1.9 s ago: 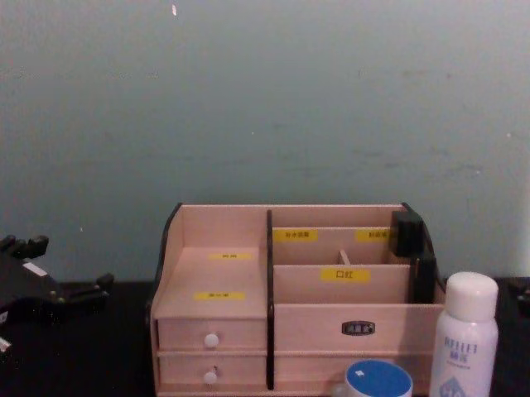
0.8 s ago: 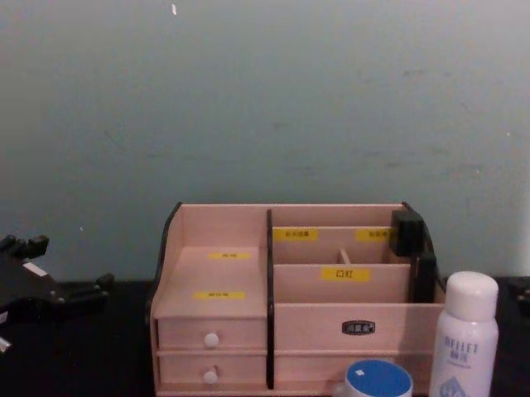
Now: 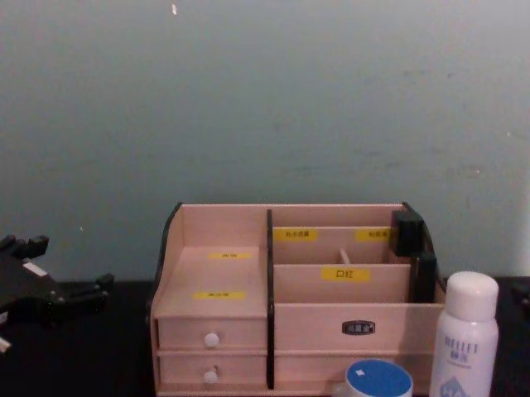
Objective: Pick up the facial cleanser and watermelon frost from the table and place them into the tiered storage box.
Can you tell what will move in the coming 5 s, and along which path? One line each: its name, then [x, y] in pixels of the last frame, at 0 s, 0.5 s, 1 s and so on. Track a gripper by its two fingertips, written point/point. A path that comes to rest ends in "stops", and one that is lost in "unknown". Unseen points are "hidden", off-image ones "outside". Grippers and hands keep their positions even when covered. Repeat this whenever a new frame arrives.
white spray bottle: [464, 357] [464, 357] [464, 357] [464, 357] [464, 357] [464, 357] [464, 357] [462, 358] [460, 359] [463, 346] [470, 280]
robot's right gripper: [519, 290]/outside outside [525, 386]/outside [481, 391]/[525, 346] [454, 388]/[496, 341] [440, 391]/[482, 344] [435, 390]/[477, 344] [436, 387]/[476, 344] [443, 378]/[468, 351] [443, 374]/[468, 347] [460, 299]/[486, 276]

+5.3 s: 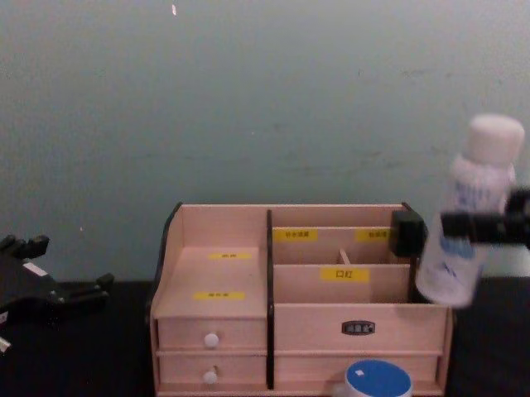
white spray bottle: [470, 211] [412, 164] [362, 172] [340, 183] [328, 184] [321, 189] [318, 199] [314, 211] [311, 221] [311, 229] [313, 234]
robot's right gripper: [450, 222]/[477, 203] [389, 176]/[417, 161] [345, 181]/[373, 168] [323, 191]/[351, 179] [311, 192]/[338, 181] [305, 196]/[331, 184] [303, 204]/[330, 192] [299, 218]/[325, 205] [295, 229]/[321, 215] [296, 237]/[322, 221] [297, 238]/[323, 223]

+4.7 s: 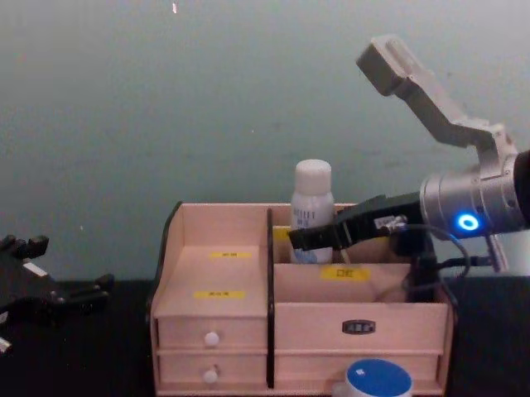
robot's right gripper: [297, 238]/[323, 222] [297, 239]/[324, 222] [289, 243]/[332, 218] [291, 227]/[335, 203] [326, 219]/[371, 192] [390, 277]/[431, 240] [403, 365]/[441, 319] [390, 390]/[429, 344] [368, 395]/[406, 351] [355, 395]/[395, 352] outside/[395, 357]

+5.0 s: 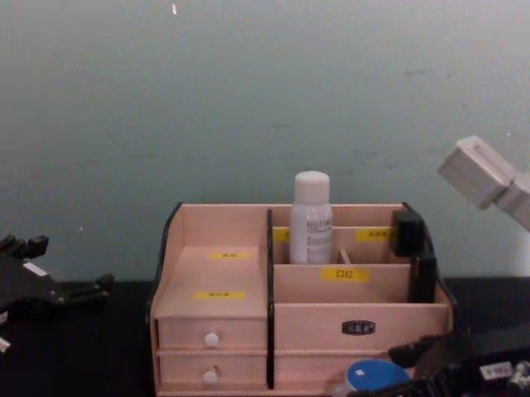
clear jar with blue lid: [374, 395] [374, 395] [374, 395] [371, 387] [357, 342] [342, 296] [323, 257] [287, 242] [251, 227] [234, 231] [228, 245]
robot's right gripper: outside/[395, 357] outside/[396, 360] outside/[395, 360] outside/[390, 366] [367, 395]/[394, 363] [367, 325]/[393, 294] [307, 236]/[336, 210] [254, 198]/[285, 178] [221, 203]/[254, 184] [219, 219]/[251, 201] [213, 234]/[245, 216]

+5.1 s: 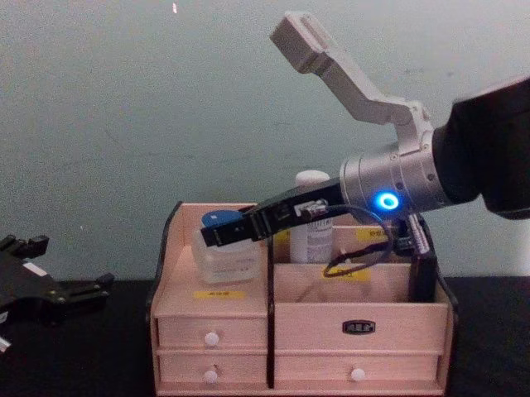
clear jar with blue lid: [226, 247] [224, 252] [224, 258] stops
robot's right gripper: [210, 236]/[243, 217] [209, 241]/[241, 222] [206, 242]/[243, 220] [202, 244]/[248, 217] [204, 213]/[251, 188] [250, 203]/[296, 176] [381, 177]/[431, 153] [460, 195]/[522, 170] [471, 240]/outside [467, 267]/outside [467, 274]/[528, 247]

